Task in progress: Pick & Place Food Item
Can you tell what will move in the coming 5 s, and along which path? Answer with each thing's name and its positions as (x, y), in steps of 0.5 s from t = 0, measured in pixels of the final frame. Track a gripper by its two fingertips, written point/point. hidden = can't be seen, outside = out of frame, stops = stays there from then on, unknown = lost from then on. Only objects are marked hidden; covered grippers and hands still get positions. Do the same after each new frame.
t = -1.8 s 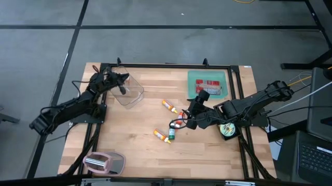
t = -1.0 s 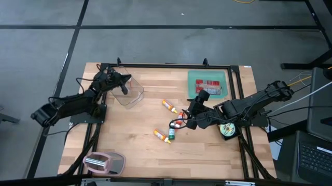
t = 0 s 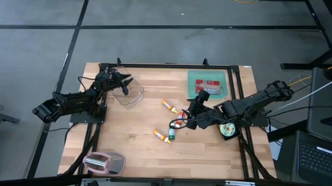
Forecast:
robot's left gripper: (132, 75)/(134, 78) (127, 65)/(130, 70) (135, 82)/(135, 88) (142, 89)/(143, 95) (143, 93)/(144, 100) (149, 98)/(149, 104) (163, 104)/(162, 110) (168, 107)/(167, 113) (166, 113)/(165, 119) (167, 134)/(165, 139) (171, 140)/(167, 145)
robot's right gripper: (182, 109)/(187, 100) (182, 109)/(187, 100) (180, 105)/(185, 95) (178, 117)/(180, 105) (220, 147)/(215, 133) (216, 151)/(212, 139) (237, 156)/(228, 147) (233, 151)/(224, 142) (233, 144)/(225, 135) stops

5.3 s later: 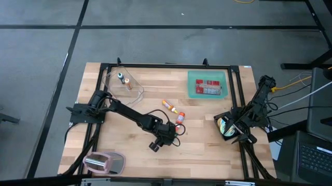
orange glue bottle: hidden hidden hidden hidden hidden (158, 134) hidden hidden hidden hidden (153, 106)
robot's left gripper: (170, 140)/(166, 144) (169, 139)/(165, 143) (167, 140)/(166, 142) (168, 139)/(168, 139) (172, 134)/(172, 134) (167, 133)/(165, 136) (167, 135)/(165, 139) (165, 136)/(163, 139) (164, 134)/(164, 135) (180, 132)/(180, 133) (176, 114)/(176, 115)

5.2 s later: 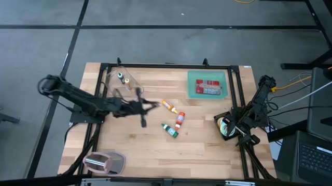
orange glue bottle: (153, 106) (132, 91) (131, 87) (132, 82) (132, 83) (133, 83) hidden hidden hidden (136, 89) (136, 89)
robot's left gripper: (160, 103)/(161, 104) (136, 88)/(136, 89) (134, 83)/(134, 84) (134, 78)/(134, 78) (134, 75)/(134, 76) (136, 78)/(136, 79) (137, 80)/(137, 81) (138, 79)/(138, 80) (139, 80)/(140, 81) (140, 80)/(141, 82) (140, 80)/(142, 83)

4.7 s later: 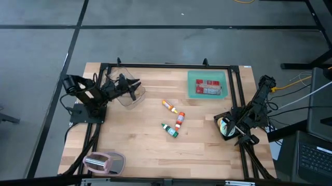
robot's left gripper: (140, 80)/(142, 83) (141, 79)/(142, 82) (150, 94)/(150, 99) (161, 114)/(160, 118) (164, 126)/(162, 129) (164, 122)/(162, 125) stops

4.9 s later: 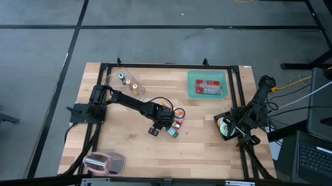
green glue bottle: (171, 131) (171, 131) (171, 130) (163, 111) (159, 99) (156, 91) (154, 83) (121, 71) (136, 83) (144, 84) (147, 83)
robot's left gripper: (164, 123)/(162, 126) (165, 124)/(163, 127) (164, 124)/(164, 125) (149, 105)/(149, 106) (146, 95)/(146, 96) (142, 98)/(142, 100) (147, 86)/(148, 88) (123, 79)/(124, 80) (131, 83)/(132, 84) (135, 71)/(135, 72) (140, 77)/(139, 78)

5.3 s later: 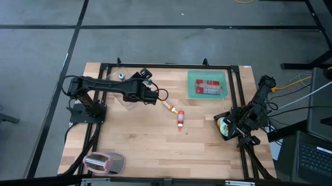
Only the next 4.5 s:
green glue bottle: (145, 81) (142, 78) (141, 74) (154, 82) (176, 95) (198, 108) (207, 114) (207, 116) (207, 117) (209, 115)
robot's left gripper: (137, 73)/(136, 73) (136, 68)/(135, 68) (132, 65)/(131, 66) (147, 81)/(146, 82) (166, 100)/(166, 101) (192, 113)/(192, 115) (202, 113)/(202, 114) (201, 116)/(201, 118) (202, 122)/(202, 123) (203, 117)/(203, 118)
robot's right gripper: (237, 147)/(228, 139) (237, 147)/(228, 139) (237, 147)/(228, 139) (236, 145)/(227, 137) (225, 128)/(221, 117) (240, 137)/(232, 127) (238, 135)/(231, 125) (232, 130)/(225, 120) (221, 118)/(218, 109) (219, 117)/(216, 107)

